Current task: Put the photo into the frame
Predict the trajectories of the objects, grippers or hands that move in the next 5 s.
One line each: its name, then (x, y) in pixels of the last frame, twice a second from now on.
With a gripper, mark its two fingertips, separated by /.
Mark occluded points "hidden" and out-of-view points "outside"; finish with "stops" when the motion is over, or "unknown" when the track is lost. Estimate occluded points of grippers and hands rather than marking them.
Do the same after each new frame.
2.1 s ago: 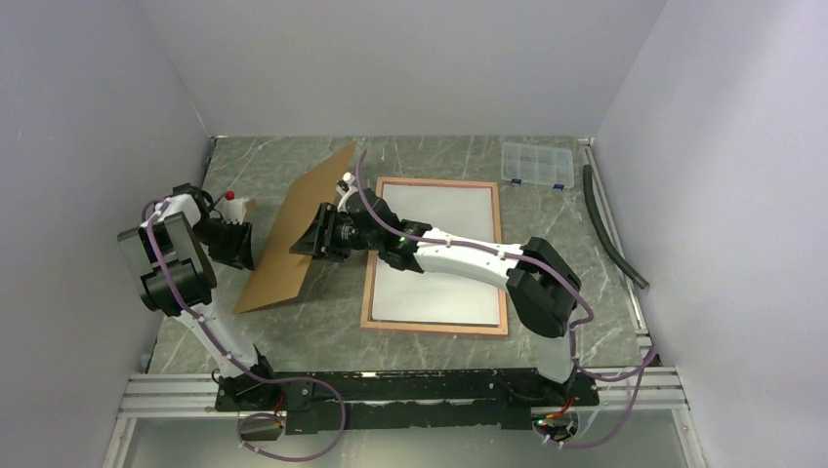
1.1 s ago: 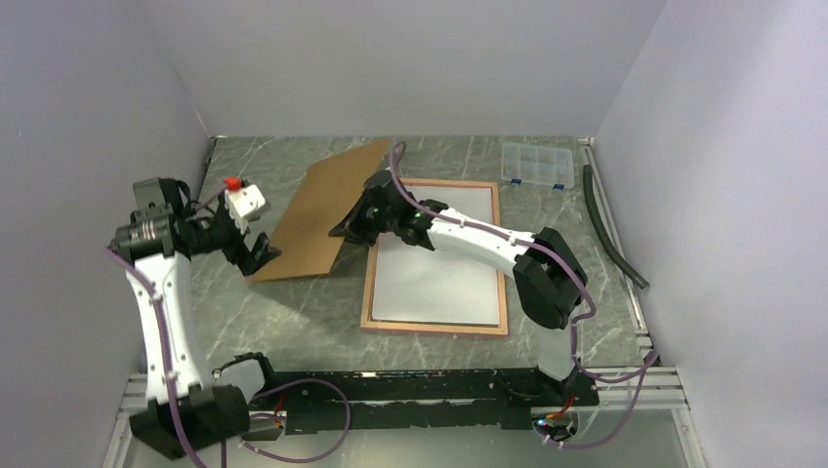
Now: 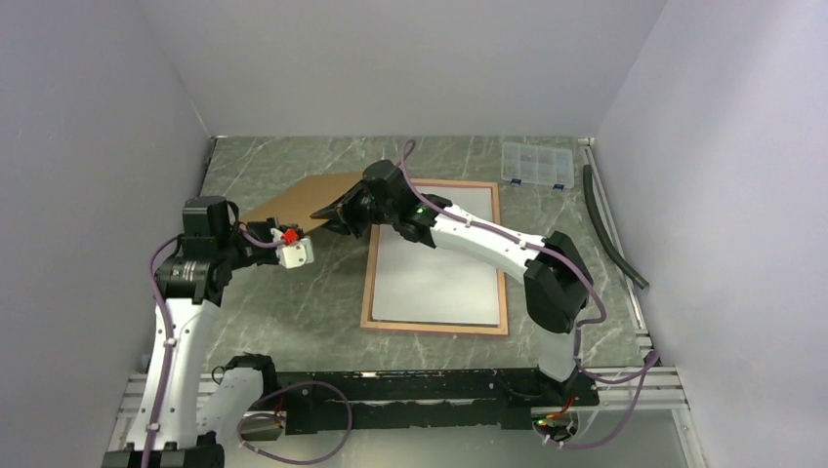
brown backing board: (309, 204) (305, 204) (310, 221) (299, 221) (284, 217) (292, 195) (362, 192) (438, 216) (447, 238) (448, 245) (440, 245)
robot's left gripper: (297, 229)/(297, 229) (295, 224)/(295, 224) (299, 238)/(299, 238) (298, 248)/(298, 248) (297, 246)/(297, 246) (270, 168)/(294, 214) (235, 114)/(279, 144) (269, 168)/(302, 186) (292, 203)/(318, 217) (298, 208)/(323, 222) (300, 211)/(323, 227)
robot's right gripper: (313, 218)/(315, 222) (319, 215)/(346, 222) (374, 244)/(387, 202) (354, 262)/(359, 223) (345, 238)/(345, 236) (332, 209)/(333, 208) (388, 155)/(388, 155) (480, 189)/(480, 190) (489, 215)/(489, 216) (485, 217)/(485, 217) (475, 215)/(475, 215)

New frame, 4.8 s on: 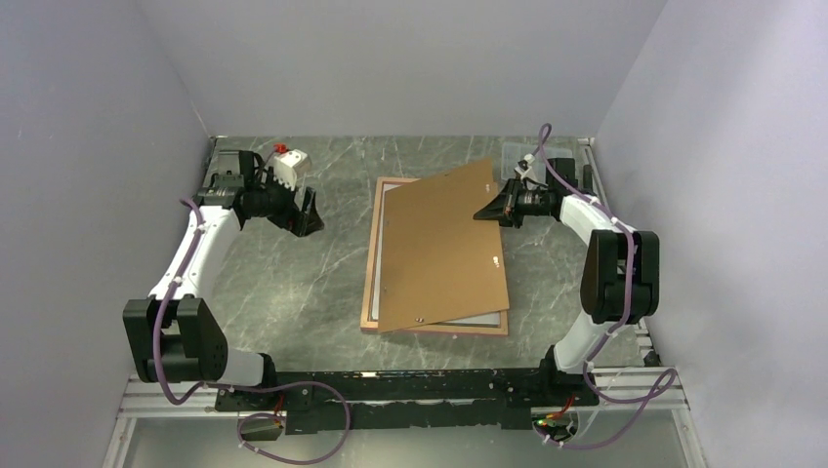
brown backing board: (441, 247) (437, 242) (436, 242) (431, 242) (416, 249) (409, 257) stops
wooden picture frame: (436, 256) (436, 256) (436, 256) (433, 255) (418, 258) (409, 260) stops
robot's left gripper: (300, 210)/(323, 225) (302, 218)/(325, 233) (304, 224)/(326, 238) (309, 232)/(330, 247) (308, 234)/(329, 249) (304, 239)/(326, 253) (302, 239)/(325, 253) (298, 232)/(322, 245) (323, 264)/(335, 265) (333, 273)/(339, 272) (338, 277)/(342, 276)
robot's right gripper: (475, 216)/(475, 217) (474, 210)/(475, 211) (472, 211)/(473, 212) (467, 213)/(467, 214) (456, 221)/(457, 223) (442, 233)/(459, 244) (442, 234)/(474, 244) (440, 195)/(475, 204) (370, 270)/(393, 272) (344, 284)/(364, 285) (338, 287)/(356, 288)

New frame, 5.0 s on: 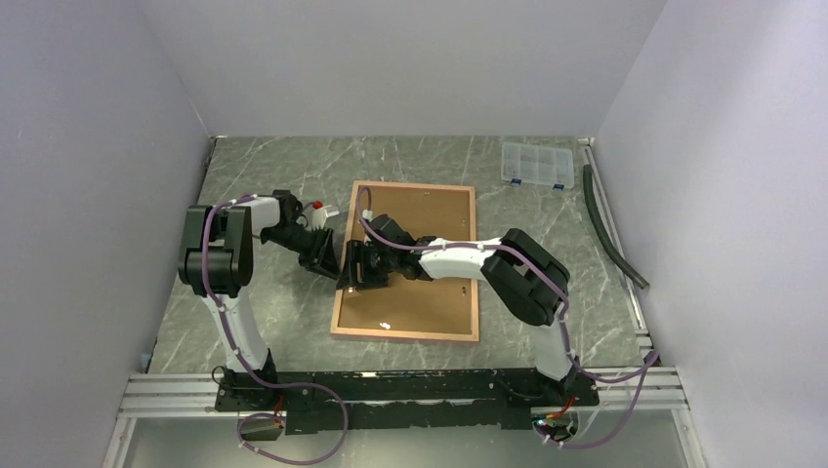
robot's left gripper: (338, 277)/(342, 276) (338, 276)/(341, 276) (338, 277)/(341, 276) (338, 278)/(341, 277) (337, 277)/(340, 277) (337, 277)/(340, 277) (337, 277)/(339, 277) (337, 278)/(339, 278) (336, 244)/(342, 244) (344, 240)/(348, 239) (346, 240)/(348, 239)
robot's right gripper: (338, 287)/(355, 288) (334, 288)/(351, 289) (330, 287)/(345, 288) (328, 287)/(344, 288) (331, 288)/(348, 288) (332, 290)/(348, 290) (331, 288)/(346, 289) (329, 287)/(344, 287) (344, 236)/(365, 239) (355, 212)/(374, 216) (349, 216)/(365, 221)

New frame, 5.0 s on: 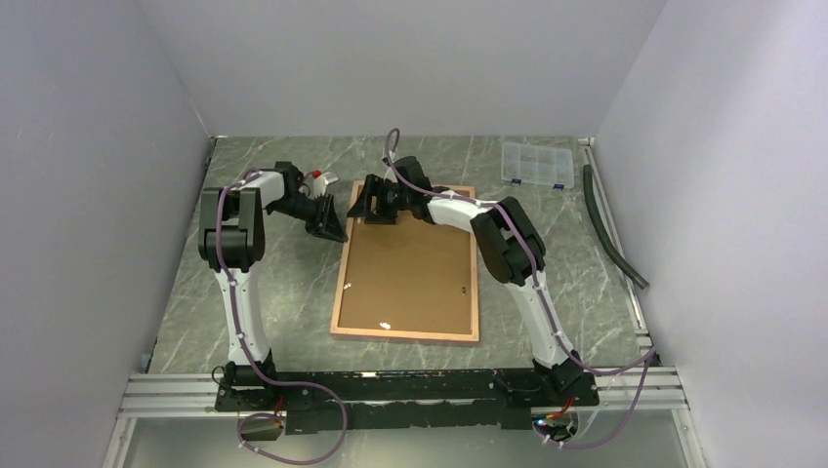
brown backing board: (409, 260) (409, 260) (409, 260) (409, 260) (409, 260) (408, 259) (404, 255) (388, 256) stops
wooden picture frame: (409, 260) (409, 260) (409, 260) (409, 260) (409, 260) (408, 259) (404, 256) (388, 256) stops
robot's left gripper: (346, 240)/(348, 239) (346, 240)/(348, 239) (346, 240)/(347, 240) (345, 240)/(347, 240) (325, 250)/(330, 250) (324, 280)/(330, 284) (331, 285)/(335, 291) (345, 315)/(349, 322) (292, 198)/(304, 203) (287, 204)/(298, 204) (295, 235)/(301, 236)
robot's right gripper: (349, 216)/(365, 221) (344, 215)/(358, 222) (342, 214)/(356, 221) (339, 213)/(354, 221) (399, 180)/(424, 190) (461, 233)/(489, 247) (437, 209)/(462, 224) (397, 190)/(425, 200) (439, 241)/(469, 254) (442, 290)/(469, 308) (443, 261)/(470, 279)

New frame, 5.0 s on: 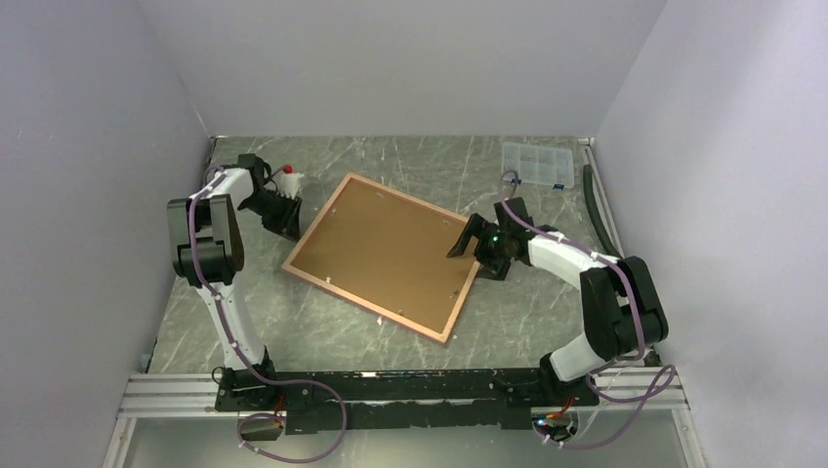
brown backing board: (386, 256) (415, 269) stops
wooden picture frame: (386, 256) (415, 269) stops
robot's left gripper: (297, 240)/(302, 241) (323, 286)/(326, 288) (320, 270)/(325, 269) (324, 275)/(327, 274) (326, 275)/(328, 274) (326, 275)/(327, 274) (326, 275)/(327, 274) (326, 274)/(327, 274) (324, 274)/(325, 273) (312, 287)/(316, 288) (319, 300)/(322, 302)
robot's right gripper: (448, 255)/(475, 273) (466, 225)/(494, 242) (381, 228)/(409, 237) (335, 248)/(359, 256) (325, 251)/(345, 258) (319, 253)/(338, 260) (318, 252)/(336, 260) (317, 253)/(334, 261) (315, 246)/(338, 253) (450, 194)/(476, 211) (482, 244)/(509, 264)

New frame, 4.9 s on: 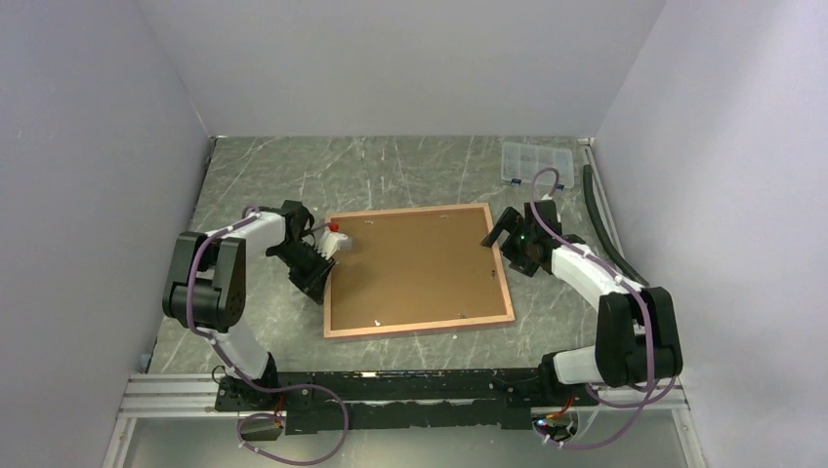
brown backing board: (415, 269) (408, 261) (387, 247) (386, 247) (386, 248) (392, 247) (400, 246) (408, 246) stops
wooden picture frame: (415, 269) (408, 261) (387, 247) (386, 247) (386, 248) (392, 247) (400, 246) (408, 246) stops
robot's left gripper: (319, 300)/(322, 302) (320, 308)/(322, 310) (335, 321)/(338, 326) (290, 225)/(298, 229) (284, 235)/(290, 235) (310, 274)/(315, 275) (320, 280)/(325, 282) (331, 277)/(337, 276) (336, 281)/(339, 280) stops
robot's right gripper: (484, 243)/(511, 263) (459, 219)/(486, 236) (416, 177)/(445, 188) (440, 230)/(470, 245) (429, 277)/(455, 295) (439, 245)/(464, 265) (442, 224)/(470, 241) (366, 260)/(394, 270) (338, 263)/(361, 274) (331, 262)/(352, 272) (331, 263)/(348, 271)

